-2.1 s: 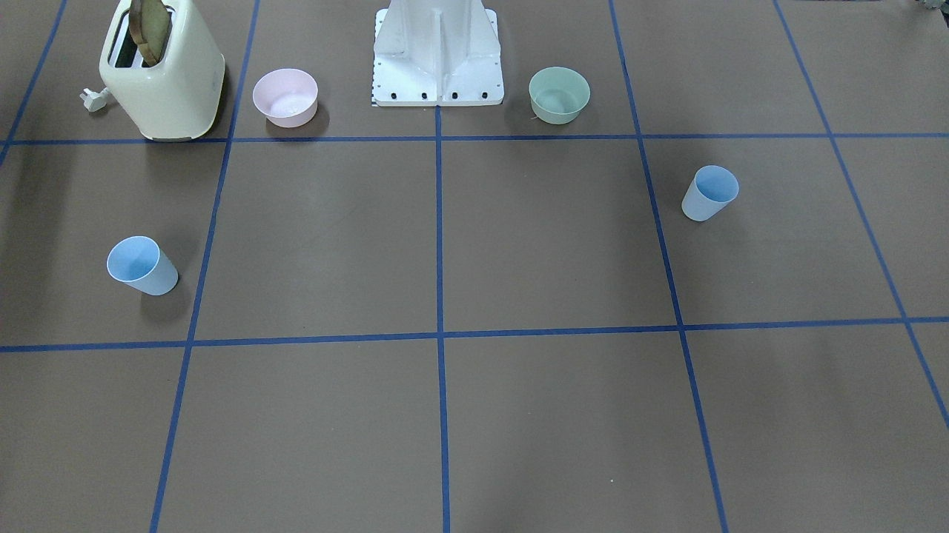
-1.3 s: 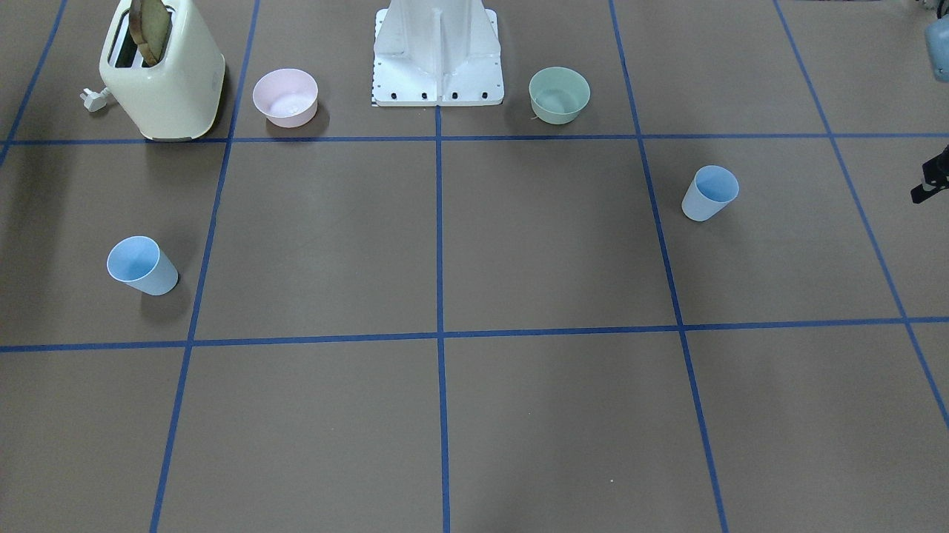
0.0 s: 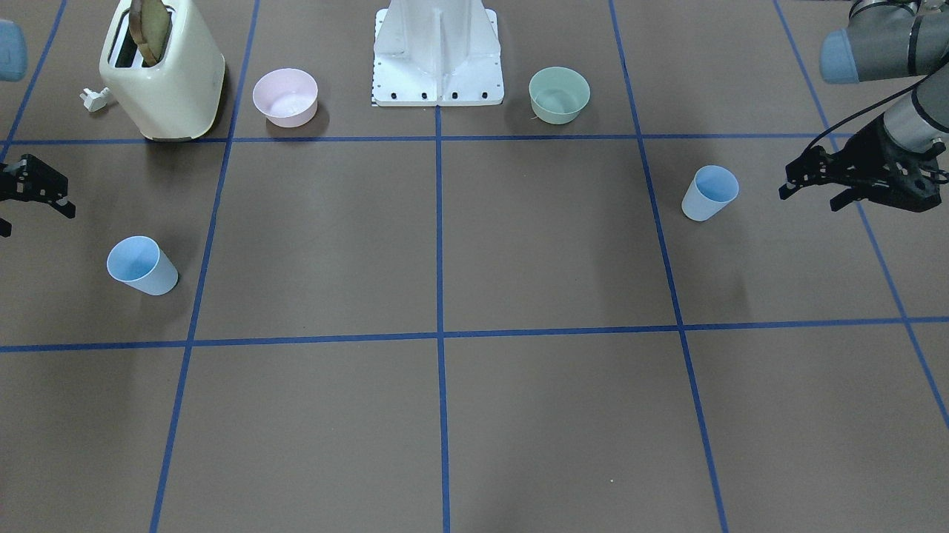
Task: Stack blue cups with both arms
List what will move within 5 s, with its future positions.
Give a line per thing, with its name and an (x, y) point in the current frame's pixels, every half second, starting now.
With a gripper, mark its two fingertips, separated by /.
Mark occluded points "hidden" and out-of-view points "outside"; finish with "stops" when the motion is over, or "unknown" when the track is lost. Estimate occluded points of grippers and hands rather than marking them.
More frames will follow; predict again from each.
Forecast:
light blue cup: (710, 192) (710, 192) (710, 192) (710, 192) (708, 191) (690, 191) (629, 206) (568, 220) (512, 235) (483, 248) (454, 262)
robot's left gripper: (829, 208)/(782, 197) (800, 203)/(755, 192) (775, 203)/(731, 192) (758, 200)/(719, 189) (735, 197)/(726, 194) (724, 190)/(722, 189) (671, 200)/(670, 200) (589, 204)/(587, 204) (530, 232)/(529, 232) (490, 255)/(489, 255) (477, 261)/(475, 261)
robot's right gripper: (72, 214)/(13, 231) (87, 219)/(31, 236) (95, 224)/(39, 241) (96, 224)/(40, 241) (97, 225)/(41, 242) (99, 227)/(44, 245) (100, 247)/(53, 261) (107, 250)/(61, 263) (123, 254)/(78, 267) (131, 260)/(90, 272) (133, 263)/(102, 273)

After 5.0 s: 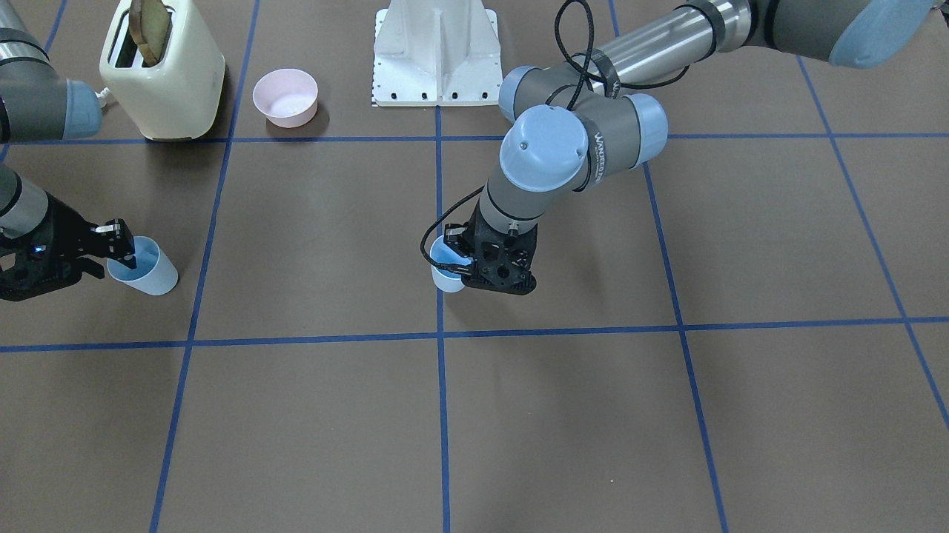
light blue cup: (142, 265) (146, 263) (155, 263) (175, 264) (196, 266) (261, 261) (338, 255) (401, 249) (423, 245) (440, 245) (443, 254)
robot's left gripper: (476, 262)/(475, 262) (472, 265)/(471, 264) (469, 263)/(462, 261) (475, 265)/(450, 259) (517, 268)/(482, 259) (641, 277)/(598, 264) (753, 287)/(704, 268) (848, 284)/(789, 267) outside/(891, 252) outside/(929, 240) outside/(930, 239)
robot's right gripper: (134, 263)/(103, 273) (138, 263)/(117, 270) (131, 269)/(128, 269) (142, 274)/(139, 275) (169, 275)/(166, 275) (228, 269)/(225, 270) (325, 259)/(322, 259) (383, 250)/(380, 250) (409, 244)/(407, 244) (415, 245)/(413, 245) (422, 249)/(419, 249)

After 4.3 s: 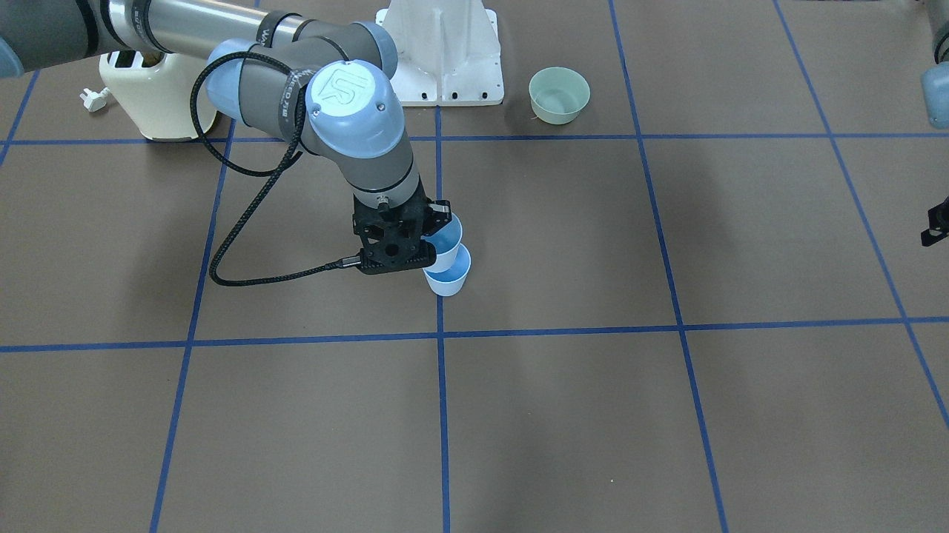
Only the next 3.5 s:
light blue cup: (439, 243) (442, 251) (446, 260) stops
robot's left gripper: outside/(927, 241) outside/(930, 239) outside/(930, 239) outside/(936, 239) outside/(948, 234) outside outside outside
robot's right gripper: (414, 244)/(411, 244) (420, 249)/(418, 249) (427, 247)/(415, 250) (413, 261)/(358, 273) (215, 327)/(149, 329) outside outside outside

